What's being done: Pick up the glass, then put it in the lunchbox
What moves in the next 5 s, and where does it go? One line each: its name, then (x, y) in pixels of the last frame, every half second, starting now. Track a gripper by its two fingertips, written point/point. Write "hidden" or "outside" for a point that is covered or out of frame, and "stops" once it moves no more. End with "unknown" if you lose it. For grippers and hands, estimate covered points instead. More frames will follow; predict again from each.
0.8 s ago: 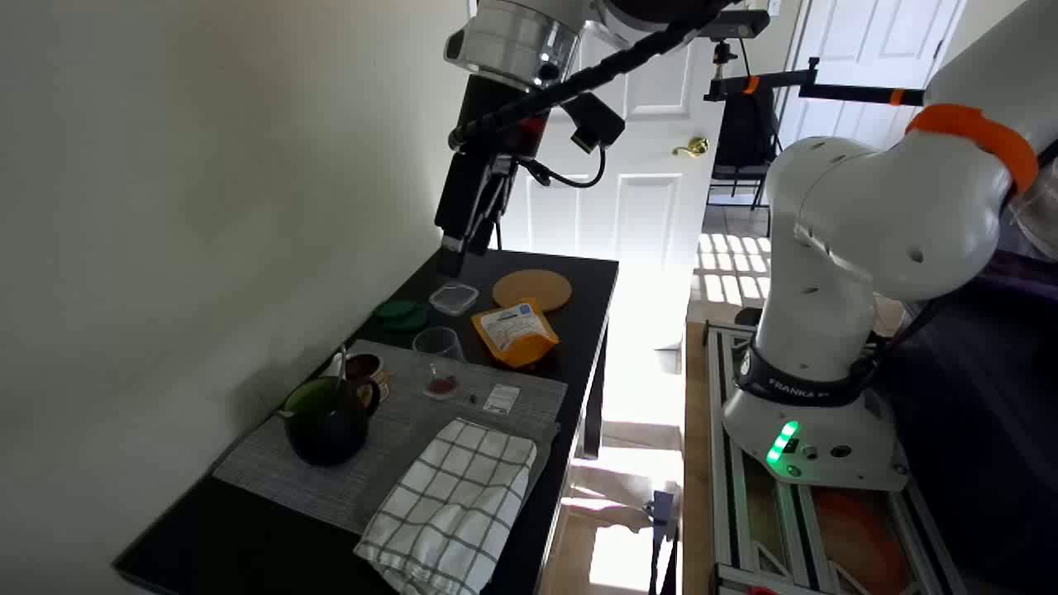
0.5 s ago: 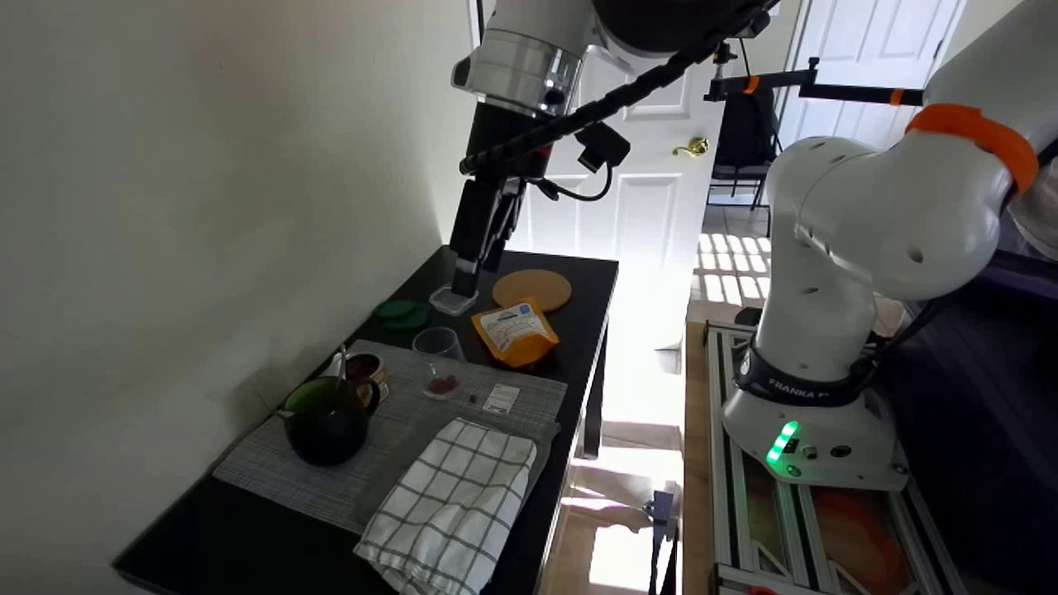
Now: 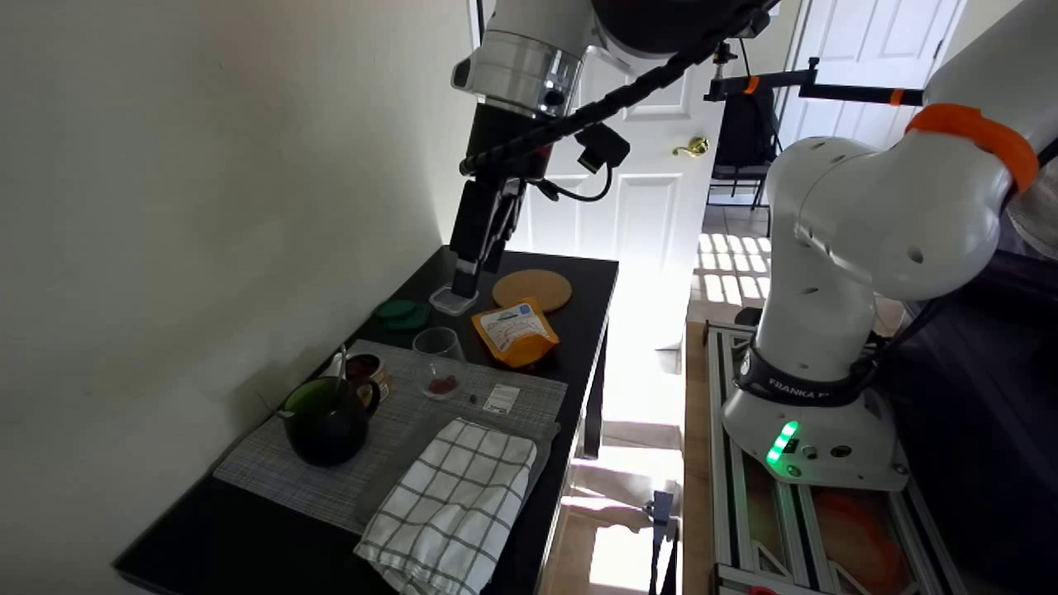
clear stemless glass: (438, 362) (438, 362) (438, 362) (438, 362) (438, 362) (438, 362) (438, 362) (438, 362) (438, 362) (437, 369) (437, 332)
gripper: (487, 272)/(464, 297) (480, 261)/(455, 283) (479, 215)/(449, 212) (486, 225)/(459, 212) (485, 241)/(454, 231) (471, 292)/(428, 302) (478, 296)/(438, 314) (468, 312)/(429, 332) (457, 329)/(428, 346) (451, 347)/(444, 352) (457, 331)/(455, 332)

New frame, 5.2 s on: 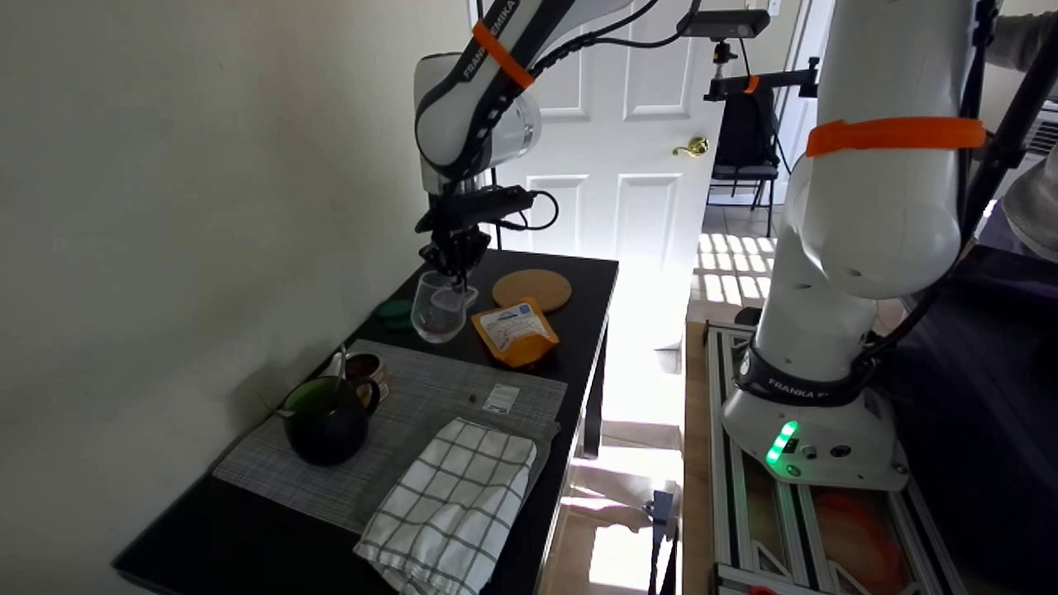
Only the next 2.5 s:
clear stemless glass: (438, 307) (462, 243) (474, 234) (464, 251) (445, 266) (447, 280)
gripper: (462, 290)/(460, 291) (498, 213)/(496, 213) (500, 226)/(498, 226) (484, 238)/(482, 238) (466, 256)/(464, 257) (467, 269)/(466, 269)

